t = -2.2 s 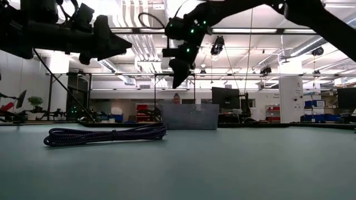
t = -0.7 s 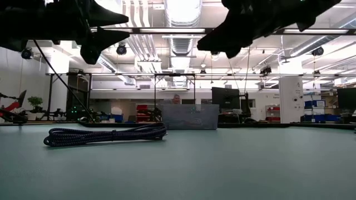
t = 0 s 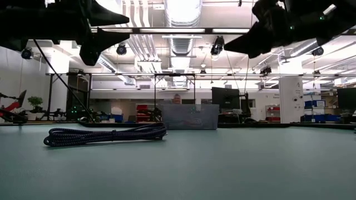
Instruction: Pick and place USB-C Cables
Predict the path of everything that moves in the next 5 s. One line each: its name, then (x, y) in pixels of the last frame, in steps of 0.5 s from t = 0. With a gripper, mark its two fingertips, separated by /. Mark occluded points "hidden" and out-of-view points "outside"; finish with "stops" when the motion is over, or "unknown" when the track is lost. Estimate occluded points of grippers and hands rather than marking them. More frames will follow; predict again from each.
purple braided cable bundle: (106, 135) (106, 135) (106, 135) (106, 135) (106, 135) (106, 135) (106, 135) (102, 136) (100, 136) (102, 135) (112, 118)
left gripper: (130, 20)/(131, 36) (130, 39)/(129, 53) (136, 46)/(134, 59) (144, 53)/(141, 65) (145, 61)/(142, 71) (135, 89)/(132, 95) (125, 121)/(119, 123) (123, 128)/(121, 127) (120, 133)/(122, 129) (119, 140)/(121, 136) (126, 122)/(127, 119)

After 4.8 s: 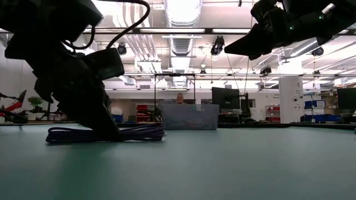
purple braided cable bundle: (105, 134) (122, 93) (143, 28) (140, 10) (142, 2) (142, 2) (143, 3) (153, 12) (178, 34) (203, 57) (215, 63)
left gripper: (121, 141)/(122, 137) (133, 94)/(135, 92) (151, 28)/(150, 24) (155, 1)/(154, 0) outside outside outside outside outside (150, 7)/(148, 1) (137, 2)/(134, 0)
right gripper: (224, 49)/(225, 53) (225, 51)/(226, 55) (217, 37)/(215, 43) (195, 17)/(193, 24) (159, 0)/(162, 1) outside outside outside outside (194, 42)/(199, 46) (199, 60)/(203, 60)

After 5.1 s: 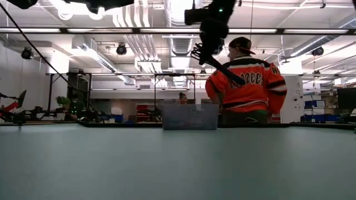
purple braided cable bundle: (217, 64) (207, 73) (197, 82) (189, 88) (185, 95) (186, 103) (186, 108) (187, 111) stops
left gripper: (135, 2)/(131, 0) (131, 2)/(128, 4) (129, 2)/(127, 7) stops
right gripper: (200, 64)/(204, 63) (190, 73)/(193, 73) (183, 82)/(186, 82) (175, 87)/(178, 87) (172, 93)/(174, 93) (172, 102)/(175, 102) (172, 107)/(174, 107) (173, 111)/(175, 110) (173, 111)/(175, 110) (171, 110)/(175, 110) (169, 110)/(175, 110)

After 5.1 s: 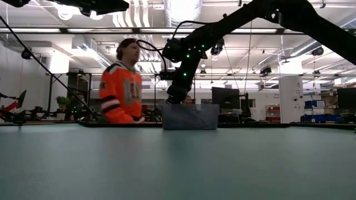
left gripper: (130, 4)/(127, 9) (130, 4)/(127, 9) (130, 4)/(127, 9) (130, 4)/(127, 9) (130, 5)/(127, 10) outside outside outside outside outside (127, 0)/(125, 2)
right gripper: (169, 110)/(175, 110) (169, 101)/(175, 101) (169, 92)/(176, 92) (161, 88)/(168, 90) (203, 101)/(208, 102) (267, 96)/(275, 99) (324, 96)/(332, 98) (352, 112)/(355, 113) (355, 123)/(355, 126) (355, 127)/(355, 128) (355, 130)/(355, 131)

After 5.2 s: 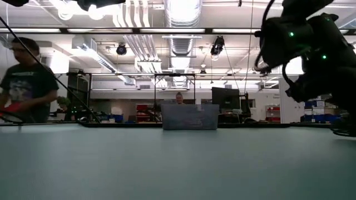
black cable bundle: (352, 129) (313, 104) (209, 79) (191, 68) (185, 71) (192, 88) (190, 94) (189, 97) (189, 98) (189, 102) (189, 105)
right gripper: (355, 131)/(355, 132) (288, 102)/(293, 102) (200, 69)/(204, 69) (184, 59)/(187, 59) (178, 64)/(181, 64) (183, 85)/(186, 84) (182, 93)/(185, 93) (180, 94)/(182, 94) (180, 96)/(182, 95) (180, 99)/(183, 99) (181, 103)/(184, 102)

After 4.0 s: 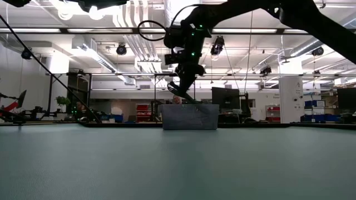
black cable bundle: (189, 98) (189, 102) (189, 105) (189, 108) (188, 108) (188, 108) (189, 111) stops
left gripper: (128, 0)/(126, 3) (128, 0)/(126, 3) (128, 0)/(126, 3) (128, 0)/(126, 3) (128, 0)/(126, 3) (128, 0)/(126, 3) (128, 0)/(126, 3) (128, 0)/(126, 3) (126, 1)/(124, 6) (115, 4)/(113, 10) (94, 8)/(93, 12)
right gripper: (180, 96)/(182, 95) (180, 99)/(183, 99) (181, 103)/(184, 102) (182, 106)/(185, 105) (182, 105)/(184, 105) (180, 106)/(183, 105) (181, 109)/(184, 109) (180, 111)/(185, 111) (177, 100)/(181, 100) (184, 77)/(187, 79) (211, 61)/(213, 63)

